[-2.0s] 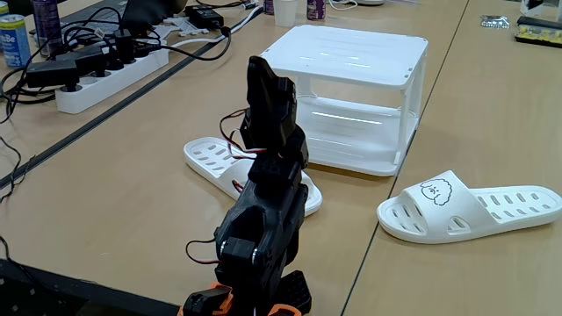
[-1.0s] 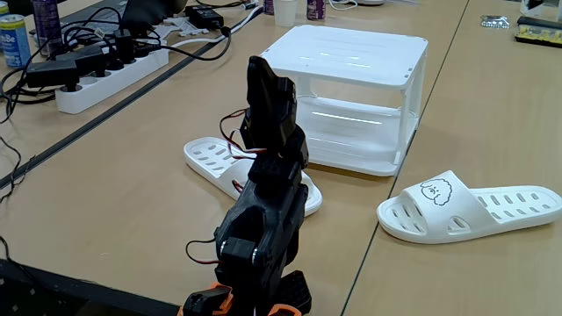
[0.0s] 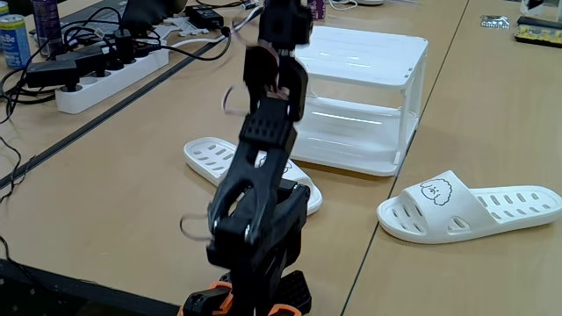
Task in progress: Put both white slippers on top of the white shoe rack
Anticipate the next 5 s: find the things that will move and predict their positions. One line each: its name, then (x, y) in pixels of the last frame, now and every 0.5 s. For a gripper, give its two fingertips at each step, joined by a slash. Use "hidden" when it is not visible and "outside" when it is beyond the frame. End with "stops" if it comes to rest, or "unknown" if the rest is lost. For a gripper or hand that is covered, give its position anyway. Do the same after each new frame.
white slipper: (253, 176) (253, 176) (253, 176) (253, 176) (253, 176) (253, 176) (253, 176) (254, 176) (247, 174) (224, 168) (210, 163)
gripper: outside (448, 5)/(448, 6) (389, 118)/(388, 119) (346, 160)/(345, 161) (367, 142)/(366, 143) (395, 144)/(395, 145) (341, 150)/(341, 150) (300, 165)/(300, 166) (325, 184)/(325, 184) (270, 164)/(270, 165) (236, 158)/(233, 178)

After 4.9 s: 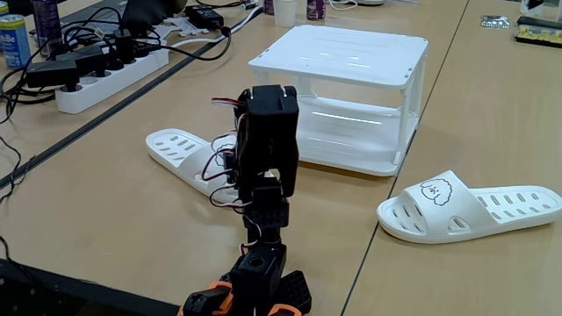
white slipper: (212, 164) (204, 159) (199, 154) (193, 143) (141, 73) (198, 23) (285, 6) (330, 19) (325, 37) (314, 39) (306, 39)
gripper: (240, 159)/(238, 178) (225, 137)/(222, 158) (220, 146)/(218, 167) (218, 136)/(217, 148) (167, 67)/(167, 69) outside outside (333, 11)/(332, 13) (332, 21)/(327, 38) (295, 19)/(290, 38) (276, 17)/(271, 36)

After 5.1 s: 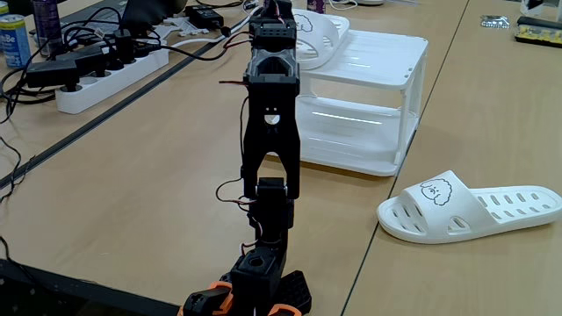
white slipper: (467, 210) (467, 210) (467, 210) (467, 210) (467, 210) (467, 210) (467, 210) (467, 210) (472, 204) (506, 156) (488, 71)
gripper: (275, 15)/(271, 34) (275, 23)/(271, 42) (380, 58)/(372, 77) (410, 136)/(398, 154) (421, 161)/(410, 179) (430, 173)/(419, 191) (423, 187)/(411, 205) (433, 186)/(421, 203) (440, 179)/(435, 187) (472, 132)/(471, 134) (467, 43)/(466, 45)

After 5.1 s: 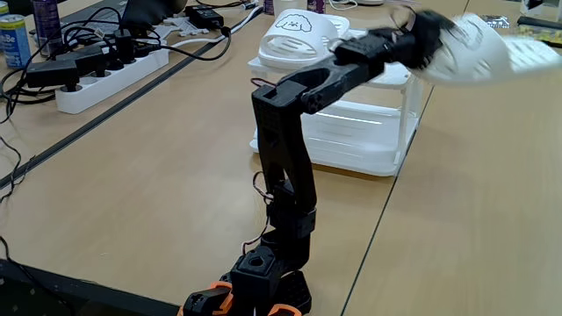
white slipper: (481, 53) (421, 37) (371, 27) (367, 41) (371, 49) (375, 52) (378, 55) stops
gripper: (451, 27)/(451, 29) (372, 4)/(371, 6) (348, 1)/(347, 3) (348, 5)/(342, 23) (367, 22)/(360, 40) (381, 32)/(374, 50) (370, 37)/(363, 56) (402, 26)/(395, 44) (388, 33)/(381, 51) (388, 33)/(381, 52) (384, 27)/(377, 46)

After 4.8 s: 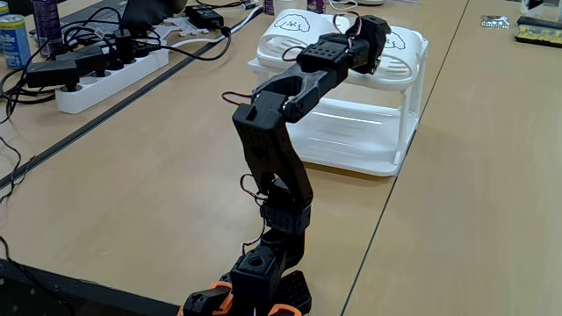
white slipper: (381, 57) (381, 57) (381, 57) (380, 56) (369, 53) (360, 51) (360, 51) (360, 51) (366, 52) (372, 53) (372, 53)
gripper: (388, 32)/(381, 51) (401, 29)/(394, 48) (471, 66)/(471, 67) (460, 62)/(459, 63) (415, 51)/(414, 52) (427, 38)/(427, 39) outside (263, 41)/(263, 42) (305, 64)/(305, 65) (313, 60)/(313, 62) (332, 64)/(331, 65)

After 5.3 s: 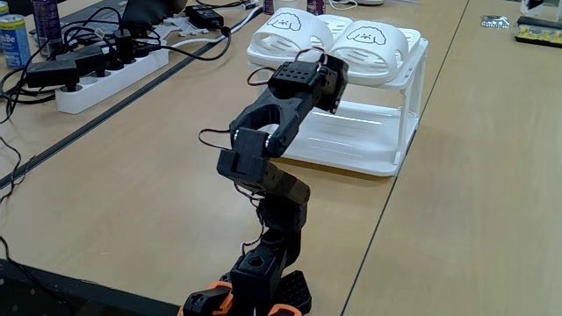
gripper: (343, 85)/(342, 86) (352, 78)/(352, 79) (354, 73)/(354, 73) (353, 87)/(352, 88) (355, 75)/(355, 76) (338, 74)/(338, 75) (253, 33)/(253, 34) (204, 30)/(204, 32) (221, 45)/(221, 47) (241, 49)/(241, 50) (260, 49)/(260, 50)

